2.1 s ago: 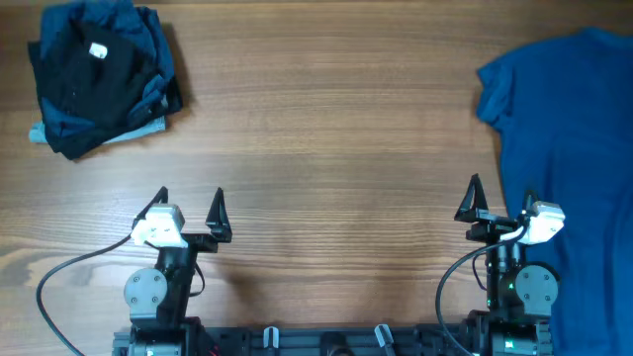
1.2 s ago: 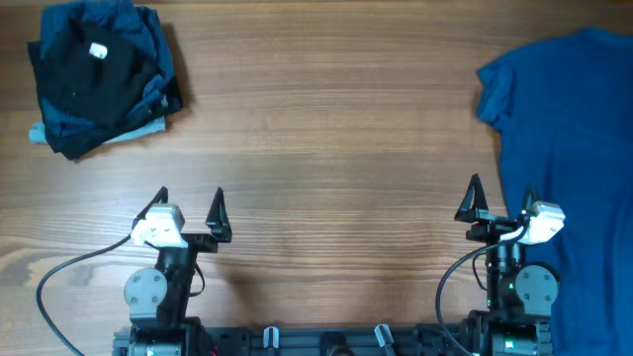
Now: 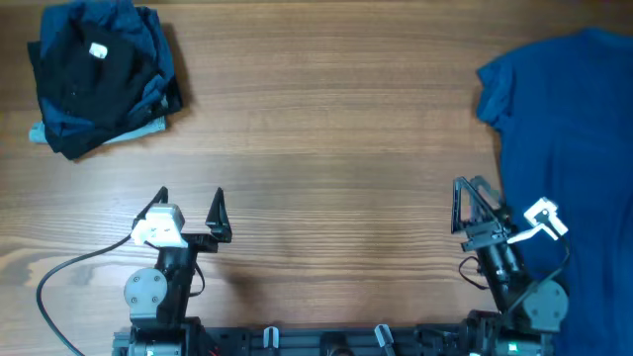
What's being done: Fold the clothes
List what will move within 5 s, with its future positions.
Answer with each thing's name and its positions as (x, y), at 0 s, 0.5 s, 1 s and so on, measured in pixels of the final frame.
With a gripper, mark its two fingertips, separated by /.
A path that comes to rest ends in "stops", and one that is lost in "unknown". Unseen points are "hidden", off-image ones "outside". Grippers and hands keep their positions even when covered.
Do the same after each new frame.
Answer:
blue T-shirt: (586, 176) (586, 176) (586, 176) (579, 174) (544, 164) (473, 165) (402, 170) stops
robot's right gripper: (460, 181)/(476, 178) (455, 82)/(497, 94) (466, 98)/(511, 106) (471, 94)/(503, 101) (430, 94)/(431, 94) (254, 157)/(255, 157) (223, 195)/(245, 189) (411, 102)/(452, 119) (434, 117)/(466, 139) (440, 124)/(446, 128) (434, 59)/(435, 59)

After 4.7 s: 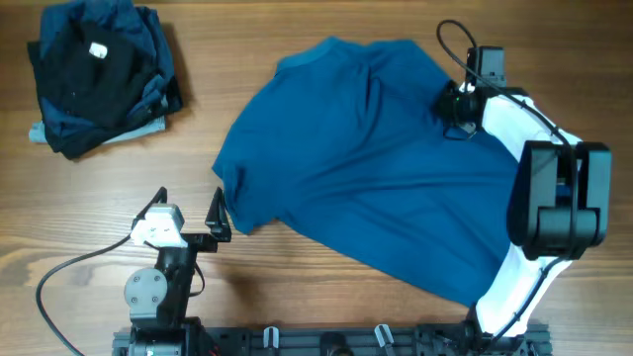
blue T-shirt: (401, 168) (401, 165) (401, 164) (401, 164) (401, 164) (401, 164) (401, 164) (401, 164) (401, 164) (370, 170) (363, 172)
robot's left gripper: (165, 189)/(216, 189) (165, 189)/(216, 189) (165, 189)/(216, 189) (165, 189)/(215, 189) (175, 175)/(221, 175) (184, 194)/(229, 168) (205, 203)/(239, 185) (219, 209)/(253, 197) (236, 202)/(236, 201) (181, 208)/(181, 208) (181, 210)/(182, 210)
robot's right gripper: (442, 109)/(443, 110) (424, 62)/(424, 62) (473, 33)/(513, 52) (508, 95)/(557, 133) (484, 156)/(529, 196) (496, 161)/(534, 210) (499, 158)/(536, 206) (499, 155)/(536, 204) (499, 155)/(536, 204) (492, 160)/(524, 206) (477, 209)/(478, 209)

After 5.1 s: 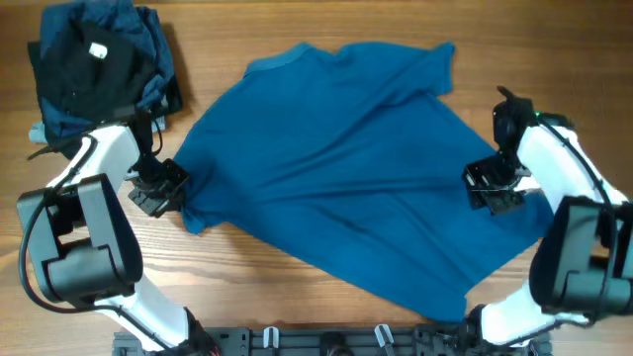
blue T-shirt: (363, 172) (363, 172) (362, 160) (393, 148) (391, 149) (390, 149) (390, 149) (390, 149) (390, 149) (391, 152) (383, 130)
robot's left gripper: (181, 210)/(182, 210) (181, 211)/(182, 210) (193, 208)/(193, 207) (277, 204)/(277, 204) (272, 210)/(272, 210) (260, 205)/(260, 205) (259, 205)/(260, 204) (259, 205)/(261, 204) (259, 205)/(260, 204) (258, 203)/(258, 202) (239, 171)/(239, 171)
robot's right gripper: (475, 208)/(475, 208) (470, 195)/(470, 196) (468, 133)/(470, 137) (471, 76)/(477, 81) (511, 89)/(540, 126) (486, 222)/(512, 272) (453, 252)/(474, 297) (445, 244)/(462, 289) (445, 248)/(454, 272) (452, 273)/(452, 274) (488, 199)/(489, 200)

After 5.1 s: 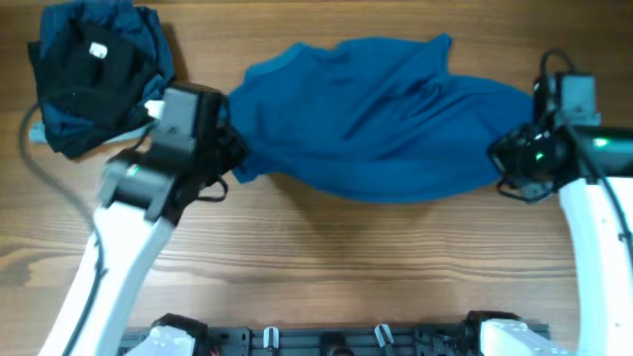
blue T-shirt: (381, 124) (354, 129) (380, 85) (358, 31) (368, 39) (379, 46) (393, 103) (372, 64) (369, 102) (368, 144) (366, 170)
robot's left gripper: (229, 146)/(229, 146) (144, 73)/(145, 73) outside (172, 17)/(175, 15) (232, 37)/(232, 37) outside (226, 43)/(227, 43) outside (188, 52)/(189, 51) (240, 175)/(241, 175) (312, 245)/(312, 245)
robot's right gripper: (503, 168)/(503, 168) (614, 92)/(614, 93) outside (567, 23)/(568, 23) (550, 12)/(551, 13) outside (621, 58)/(621, 59) outside (576, 52)/(577, 53) (527, 161)/(528, 161) (544, 200)/(548, 204)

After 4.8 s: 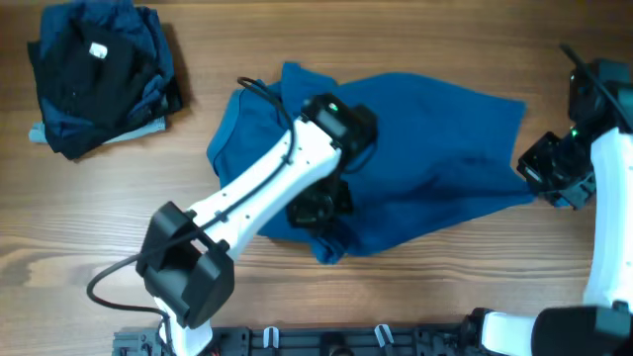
blue T-shirt: (363, 161) (370, 184) (369, 186) stops
robot's left gripper: (312, 233)/(312, 233) (270, 281)/(271, 280) (255, 291)/(293, 282) (247, 314)/(277, 295) (250, 307)/(251, 307) (243, 301)/(243, 301) (243, 299)/(244, 299) (243, 299)/(244, 299) (246, 289)/(246, 288) stops
robot's right gripper: (535, 192)/(536, 193) (528, 231)/(531, 233) (510, 210)/(550, 246) (511, 201)/(550, 239) (513, 196)/(548, 236) (532, 229)/(536, 278) (509, 252)/(514, 299) (505, 277)/(506, 290) (523, 253)/(524, 298) (518, 247)/(517, 290) (510, 278)/(510, 286)

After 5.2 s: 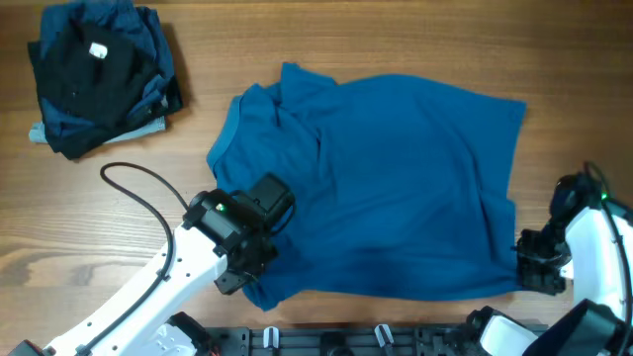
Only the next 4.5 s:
blue T-shirt: (366, 189) (371, 185) (372, 183) (374, 180) (376, 177) (376, 174) (376, 164) (372, 153) (366, 148) (367, 148)
robot's left gripper: (247, 272)/(247, 272) (241, 243)/(241, 242) (241, 243)/(241, 243) (248, 219)/(248, 219) (237, 196)/(237, 195) (239, 198)/(239, 197) (242, 184)/(242, 184) (246, 166)/(246, 166) (244, 171)/(258, 162) (230, 182)/(278, 159)
robot's right gripper: (522, 278)/(522, 285) (527, 256)/(530, 285) (491, 269)/(493, 297) (510, 251)/(510, 255) (498, 252)/(505, 292) (480, 268)/(480, 272) (498, 258)/(498, 258) (517, 205)/(517, 206) (496, 154)/(499, 186) (502, 144)/(532, 184)

